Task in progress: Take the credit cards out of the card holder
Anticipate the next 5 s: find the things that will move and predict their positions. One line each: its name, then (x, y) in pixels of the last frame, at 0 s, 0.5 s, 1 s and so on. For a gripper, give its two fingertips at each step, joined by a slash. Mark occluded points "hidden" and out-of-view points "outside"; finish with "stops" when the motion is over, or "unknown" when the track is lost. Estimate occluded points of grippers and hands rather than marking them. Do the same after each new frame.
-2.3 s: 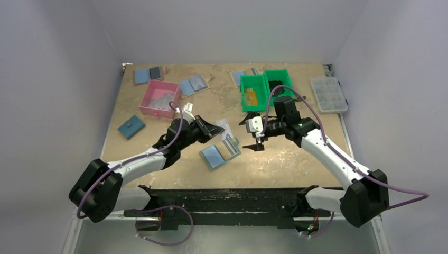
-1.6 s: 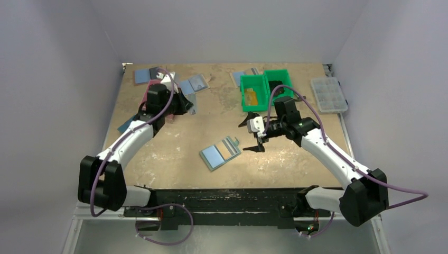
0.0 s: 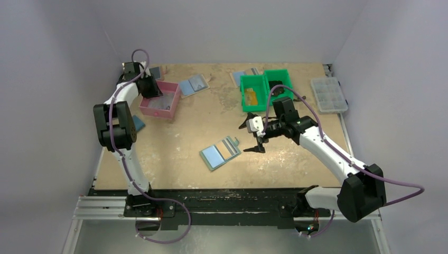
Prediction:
robot's left gripper: (159, 95)/(162, 94) (139, 85)/(155, 78) (155, 102)/(168, 94) (176, 115)/(189, 113) (176, 122)/(189, 120) (179, 125)/(192, 123) (186, 126)/(198, 126) (206, 141)/(219, 141) (210, 147)/(224, 145) (209, 146)/(222, 143) (209, 149)/(220, 146)
robot's right gripper: (243, 150)/(239, 128) (247, 147)/(244, 125) (252, 145)/(251, 122) (250, 142)/(252, 120) (244, 104)/(250, 90) (238, 85)/(247, 81) (240, 94)/(247, 84) (240, 119)/(247, 106) (241, 122)/(246, 111) (234, 133)/(238, 122) (229, 139)/(234, 130)

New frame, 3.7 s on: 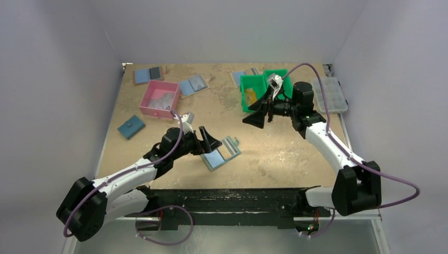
robot's left gripper: (208, 144)/(221, 143) (209, 146)/(223, 143) (209, 148)/(222, 145) (209, 148)/(220, 146) (211, 152)/(219, 149) (214, 152)/(219, 150) (215, 152)/(220, 150) (216, 152)/(221, 150) stops
robot's right gripper: (243, 120)/(248, 108) (239, 124)/(244, 113) (231, 137)/(236, 126) (228, 138)/(232, 130) (226, 142)/(228, 138) (226, 142)/(229, 139) (226, 144)/(229, 142) (225, 146)/(226, 145) (224, 147)/(225, 146) (228, 143)/(229, 142) (228, 143)/(230, 141)

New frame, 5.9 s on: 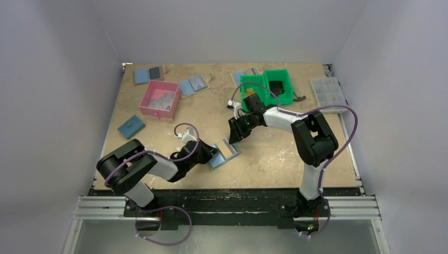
robot's right gripper: (229, 143)/(232, 141) (229, 143)/(232, 141) (229, 144)/(232, 142) (229, 144)/(232, 142) (228, 145)/(231, 142) (228, 145)/(230, 143) (226, 145)/(230, 143) (222, 148)/(224, 146) (225, 144)/(229, 142) stops

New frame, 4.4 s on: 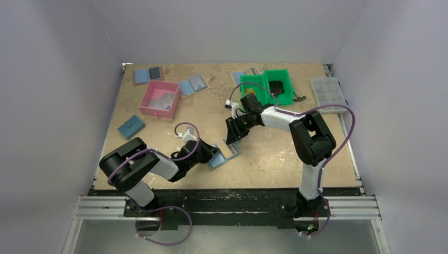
gold card: (227, 149) (225, 150) (223, 152) (223, 154) (223, 154) (223, 154) (223, 154) (222, 155) (220, 156) (217, 158) (212, 161)
robot's right gripper: (227, 143)/(231, 141) (226, 145)/(229, 143) (223, 146)/(225, 145) (218, 148)/(220, 147) (219, 149)/(222, 147) (223, 148)/(227, 145) (222, 148)/(225, 146) (218, 148)/(221, 148) (218, 152)/(220, 152) (214, 155)/(216, 155) (214, 156)/(217, 155)

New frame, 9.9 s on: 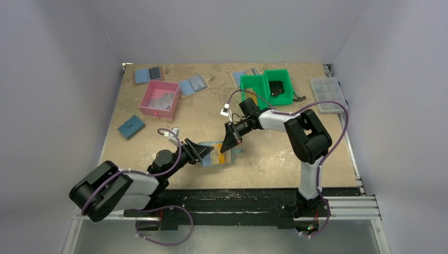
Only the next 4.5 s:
open teal card holder: (217, 154) (217, 154) (218, 154) (218, 154) (216, 156) (214, 159) (212, 161) stops
gold card: (217, 154) (217, 154) (218, 154) (219, 154) (226, 143) (234, 128) (241, 113) (251, 92) (252, 94) (253, 97)
robot's left gripper: (209, 148)/(213, 147) (209, 149)/(213, 147) (209, 149)/(213, 147) (210, 148)/(212, 147) (209, 148)/(209, 148) (202, 155)/(202, 155) (200, 158)/(201, 158) (200, 159)/(201, 158) (201, 159)/(202, 159) (205, 158)/(205, 158)
robot's right gripper: (221, 151)/(221, 151) (221, 151)/(221, 151) (221, 151)/(221, 151) (222, 151)/(222, 151) (224, 148)/(224, 148) (231, 140)/(231, 140) (245, 113)/(245, 113) (255, 87)/(255, 87) (255, 89)/(260, 87) (262, 79)/(270, 74)

